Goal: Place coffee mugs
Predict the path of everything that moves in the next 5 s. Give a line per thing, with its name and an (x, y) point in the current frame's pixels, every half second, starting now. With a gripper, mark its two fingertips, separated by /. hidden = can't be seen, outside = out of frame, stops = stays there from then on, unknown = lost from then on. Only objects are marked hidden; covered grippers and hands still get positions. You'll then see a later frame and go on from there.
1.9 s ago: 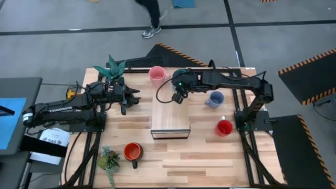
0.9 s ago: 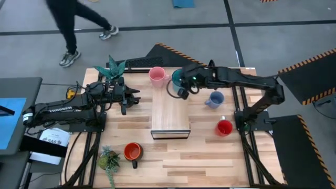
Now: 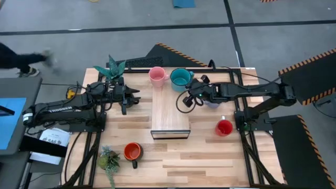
robot's left gripper: (140, 91)/(141, 97) (141, 88)/(142, 93) (148, 82)/(150, 87) (145, 75)/(147, 81) (148, 74)/(147, 80) (150, 73)/(148, 78) (153, 77)/(152, 79) (154, 76)/(154, 76) (155, 79)/(155, 79) (157, 81)/(157, 81) (157, 80)/(156, 82)
robot's right gripper: (186, 87)/(186, 87) (184, 83)/(184, 83) (183, 87)/(183, 87) (179, 87)/(179, 86) (181, 88)/(181, 87) stops

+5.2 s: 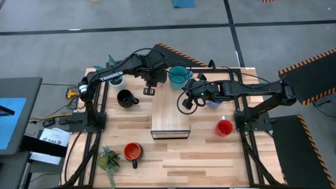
robot's left gripper: (157, 80)/(157, 82) (159, 76)/(159, 79) (160, 79)/(160, 79) (157, 82)/(157, 82) (145, 97)/(145, 97) (143, 99)/(143, 99) (143, 99)/(143, 99) (143, 99)/(143, 99) (136, 98)/(136, 101) (125, 98)/(126, 105) (126, 100)/(126, 106)
robot's right gripper: (182, 89)/(182, 89) (182, 88)/(183, 87) (195, 87)/(195, 87) (199, 81)/(199, 81) (194, 74)/(194, 74) (191, 72)/(191, 72) (186, 69)/(186, 69) (196, 69)/(197, 69) (201, 75)/(201, 74) stops

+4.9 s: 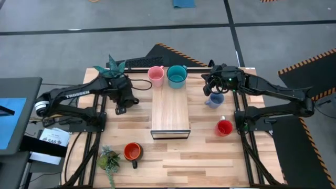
black mug: (127, 99) (127, 99) (124, 92) (143, 97) (157, 99) (159, 95) stops
robot's left gripper: (126, 100)/(126, 106) (125, 101)/(126, 106) (126, 101)/(126, 101) (142, 107)/(142, 107) (156, 107)/(156, 107) (157, 102)/(157, 103) (159, 102)/(159, 103) (161, 97)/(160, 102) (156, 90)/(155, 96) (148, 77)/(148, 79) (144, 76)/(144, 76)

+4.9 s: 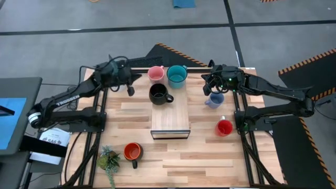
robot's left gripper: (142, 75)/(142, 75) (148, 76)/(148, 76) (149, 77)/(149, 77) (151, 78)/(151, 78) (144, 84)/(144, 84) (140, 97)/(140, 97) stops
robot's right gripper: (201, 76)/(202, 76) (201, 76)/(202, 76) (201, 76)/(201, 75) (201, 76)/(202, 75) (204, 86)/(204, 86) (209, 101)/(212, 97) (207, 107)/(212, 101) (212, 107)/(215, 102) (218, 105)/(219, 104) (208, 109)/(208, 108) (192, 111)/(192, 110)

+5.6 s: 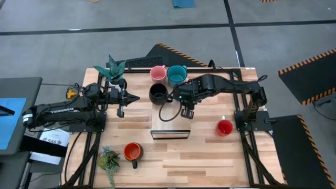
robot's right gripper: (185, 103)/(185, 102) (183, 102)/(183, 101) (183, 103)/(183, 102) (182, 101)/(182, 98) (178, 99)/(179, 96) (175, 101)/(176, 93) (183, 97)/(184, 89) (199, 97)/(200, 93) (195, 98)/(195, 97) (188, 98)/(188, 97) (189, 93)/(189, 93)

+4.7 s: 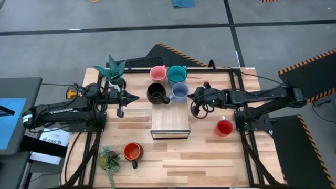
robot's left gripper: (139, 97)/(139, 97) (140, 99)/(140, 99) (140, 99)/(140, 99) (140, 98)/(140, 98) (140, 98)/(140, 98) (140, 98)/(140, 98) (140, 98)/(140, 98) (135, 120)/(134, 121) (138, 137)/(134, 144) (140, 142)/(136, 148) (140, 143)/(136, 148)
robot's right gripper: (188, 95)/(188, 95) (191, 92)/(192, 91) (198, 98)/(199, 94) (197, 99)/(198, 96) (197, 99)/(198, 96) (200, 112)/(201, 110) (212, 123)/(214, 120) (203, 119)/(204, 116) stops

